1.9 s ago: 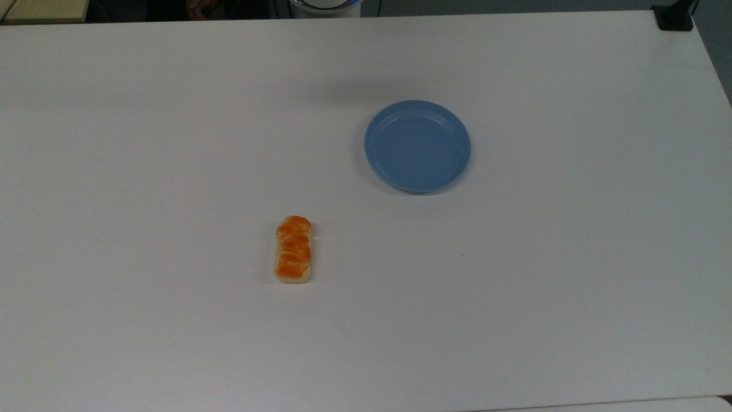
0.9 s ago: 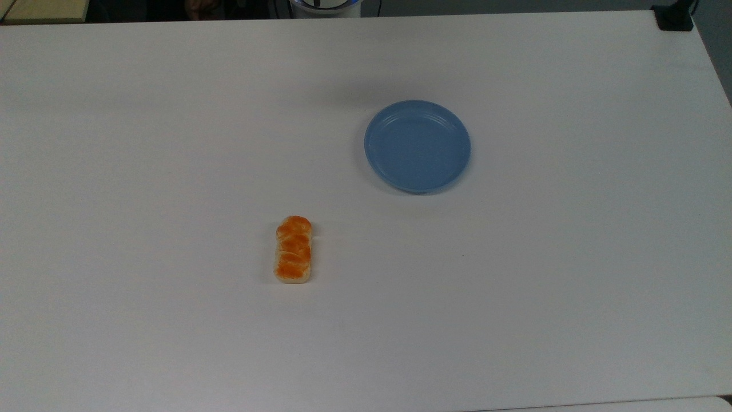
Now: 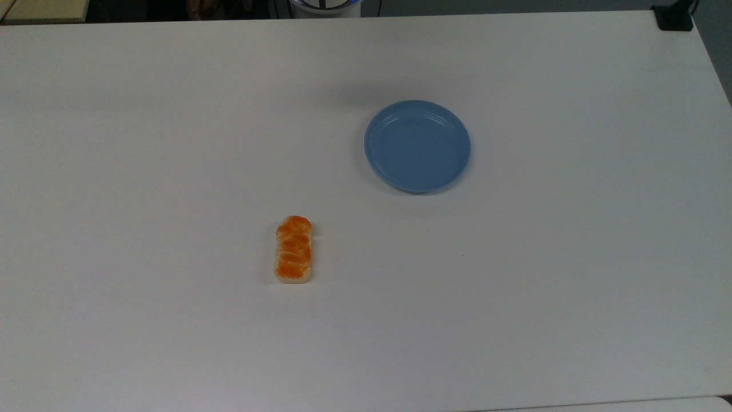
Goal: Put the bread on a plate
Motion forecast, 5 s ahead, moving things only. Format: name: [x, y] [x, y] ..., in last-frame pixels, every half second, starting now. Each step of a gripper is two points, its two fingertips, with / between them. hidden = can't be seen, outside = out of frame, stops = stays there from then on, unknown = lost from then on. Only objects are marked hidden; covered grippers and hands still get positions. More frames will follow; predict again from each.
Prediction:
black two-finger gripper: [247, 9]/[323, 8] [248, 10]/[323, 8] [248, 10]/[323, 8] [247, 15]/[322, 14] [245, 53]/[318, 55] [254, 117]/[321, 122] [268, 163]/[330, 168] [271, 200]/[333, 203] [275, 224]/[333, 227] [271, 239]/[328, 241] [267, 244]/[321, 247]

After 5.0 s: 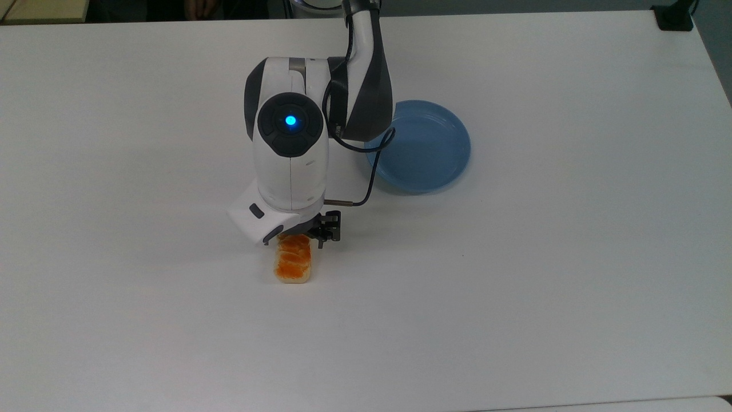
golden bread roll: [294, 250] [292, 250] [294, 246] [343, 162] [395, 118] [415, 110] [417, 120] [420, 131] [420, 136] stops
black two-finger gripper: [267, 245]/[320, 247] [274, 247]/[310, 249] [283, 241]/[304, 242] [331, 157]/[355, 158] [383, 113]/[405, 113] [404, 105]/[425, 105] [406, 115]/[426, 116] [407, 126]/[431, 127] [395, 128]/[439, 135] [362, 102]/[419, 115] [288, 47]/[358, 56]

